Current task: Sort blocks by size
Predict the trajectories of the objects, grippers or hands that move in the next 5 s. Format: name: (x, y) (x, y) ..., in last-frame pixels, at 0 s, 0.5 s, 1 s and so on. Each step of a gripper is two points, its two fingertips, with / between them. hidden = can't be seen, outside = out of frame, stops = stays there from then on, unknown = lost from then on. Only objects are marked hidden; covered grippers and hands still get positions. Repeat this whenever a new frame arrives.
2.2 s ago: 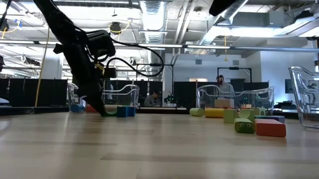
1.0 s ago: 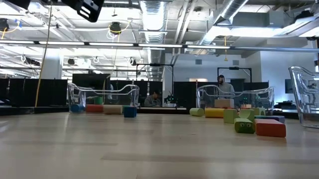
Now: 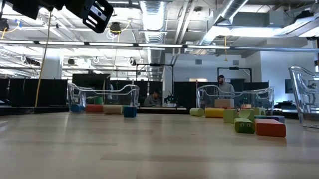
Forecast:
dark green arch block: hidden hidden hidden hidden hidden hidden hidden (140, 10) (181, 38) (189, 48) (193, 54)
robot's left gripper: outside outside outside outside outside outside outside (107, 34)/(86, 16) (102, 46)/(85, 36) (100, 44)/(82, 34) (99, 46)/(81, 38)
robot's right gripper: outside outside outside outside outside outside outside outside (188, 47)/(184, 39) (185, 45)/(184, 39) (187, 50)/(186, 47)

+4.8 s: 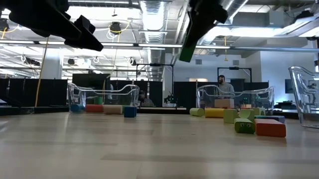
dark green arch block: (189, 48) (200, 60) (217, 68) (222, 76) (227, 84) (232, 92) (240, 102) (242, 105) stops
robot's left gripper: (99, 46)/(81, 37) (100, 45)/(81, 39) (112, 49)/(98, 47) (115, 52)/(104, 52) (115, 53)/(104, 51) (115, 53)/(104, 51) (115, 53)/(104, 51) (115, 53)/(103, 51) (114, 54)/(103, 53) stops
robot's right gripper: (186, 47)/(185, 43) (197, 60)/(198, 58) (214, 67)/(217, 65) (221, 83)/(225, 82) (226, 87)/(231, 86) (228, 89)/(234, 88) (226, 89)/(234, 88) (225, 88)/(234, 88) (218, 69)/(224, 72) (230, 18)/(225, 35) (222, 10)/(213, 28)

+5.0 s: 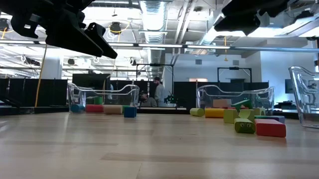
long red rectangular block: (270, 128) (270, 128) (270, 128) (270, 128) (270, 128) (270, 128) (270, 128) (270, 128) (270, 128) (265, 128) (240, 128)
light green block with eyes: (244, 126) (244, 126) (244, 126) (244, 126) (244, 126) (244, 126) (244, 126) (244, 126) (244, 126) (240, 126) (222, 125)
robot's left gripper: (114, 55)/(102, 54) (113, 56)/(101, 55) (116, 54)/(104, 54) (120, 53)/(110, 53) (125, 49)/(115, 50) (135, 55)/(121, 55) (146, 84)/(134, 87) (145, 76)/(134, 77) (137, 88)/(125, 89) stops
robot's right gripper: (221, 13)/(213, 29) outside/(199, 7) outside outside/(208, 5) outside outside outside (245, 70)/(227, 70) (266, 88)/(242, 86) (298, 134)/(263, 123) (261, 131)/(233, 122)

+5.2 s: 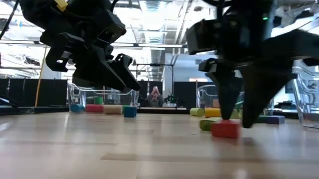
long red rectangular block: (225, 129) (196, 126) (205, 130) (205, 130) (204, 130) (203, 129) (194, 111) (173, 66) (151, 21) (135, 4) (133, 1)
light green block with eyes: (211, 124) (185, 122) stops
robot's left gripper: (137, 87)/(124, 88) (135, 89)/(122, 91) (135, 89)/(122, 90) (134, 90)/(121, 91) (135, 89)/(122, 90) (135, 89)/(122, 90) (135, 89)/(122, 90) (136, 81)/(120, 82) (118, 8)/(92, 23) outside outside
robot's right gripper: (247, 133)/(223, 123) (219, 130)/(206, 124) (220, 105)/(209, 108) (231, 112)/(211, 108) (239, 140)/(217, 130) (228, 137)/(209, 129) (224, 135)/(211, 129) (193, 86)/(184, 89) (171, 24)/(165, 37) outside/(139, 10) outside/(138, 12)

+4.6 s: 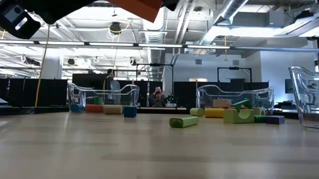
robot's left gripper: outside outside outside outside outside outside outside outside outside (129, 9)/(113, 0) (116, 7)/outside
robot's right gripper: outside/(138, 12) outside/(137, 12) outside/(136, 10) outside outside outside outside outside outside outside outside

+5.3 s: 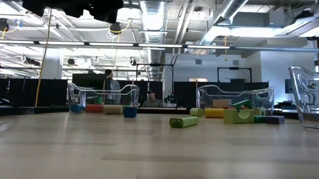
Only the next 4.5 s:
robot's left gripper: (118, 3)/outside (117, 6)/outside (118, 8)/outside (118, 9)/outside (118, 10)/(96, 1) (118, 10)/(97, 1) (117, 13)/(96, 4) (116, 16)/(94, 8) (117, 24)/(97, 18) (117, 37)/(100, 31)
robot's right gripper: outside outside outside outside outside outside outside outside/(225, 8) (204, 80)/(203, 80) (212, 101)/(216, 98)

